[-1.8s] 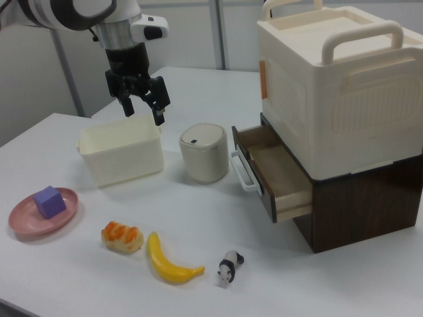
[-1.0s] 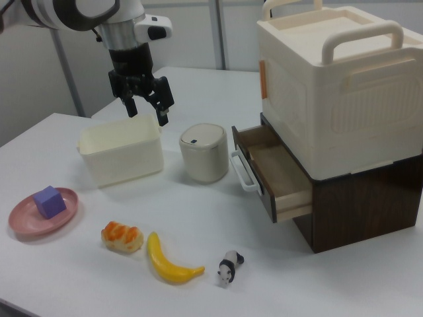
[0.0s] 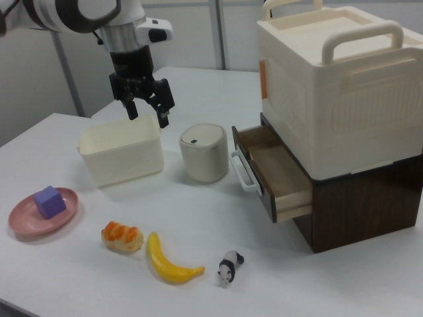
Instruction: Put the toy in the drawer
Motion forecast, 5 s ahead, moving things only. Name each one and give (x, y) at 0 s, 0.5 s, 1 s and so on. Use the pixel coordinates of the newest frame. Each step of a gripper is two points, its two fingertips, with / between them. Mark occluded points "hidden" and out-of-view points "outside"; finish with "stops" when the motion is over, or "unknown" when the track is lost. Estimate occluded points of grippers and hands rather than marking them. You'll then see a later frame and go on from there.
black and white panda toy: (230, 266) (230, 266) (230, 266) (230, 266) (230, 266) (232, 266) (233, 266) (235, 263) (237, 256) (219, 210) (226, 176)
gripper: (164, 126)/(136, 119) (168, 128)/(140, 122) (186, 173)/(157, 171) (214, 219)/(184, 219) (231, 252)/(200, 255) (244, 266)/(212, 270) (249, 268)/(218, 272) (240, 274)/(229, 276) (240, 273)/(229, 275) (223, 225)/(213, 227) (208, 154)/(198, 154)

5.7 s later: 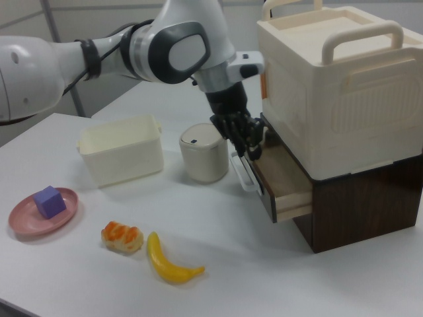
black and white panda toy: (254, 141) (267, 141) (280, 142) (282, 160) (284, 179) (285, 191) stops
gripper: (254, 158)/(244, 155) (275, 158)/(267, 153) (280, 161)/(273, 156) (300, 167)/(279, 154) (301, 166)/(278, 151) (302, 171)/(279, 160) (281, 182)/(258, 172) (282, 190)/(259, 180) (238, 170)/(211, 162) (185, 131)/(159, 121) (163, 126)/(139, 116)

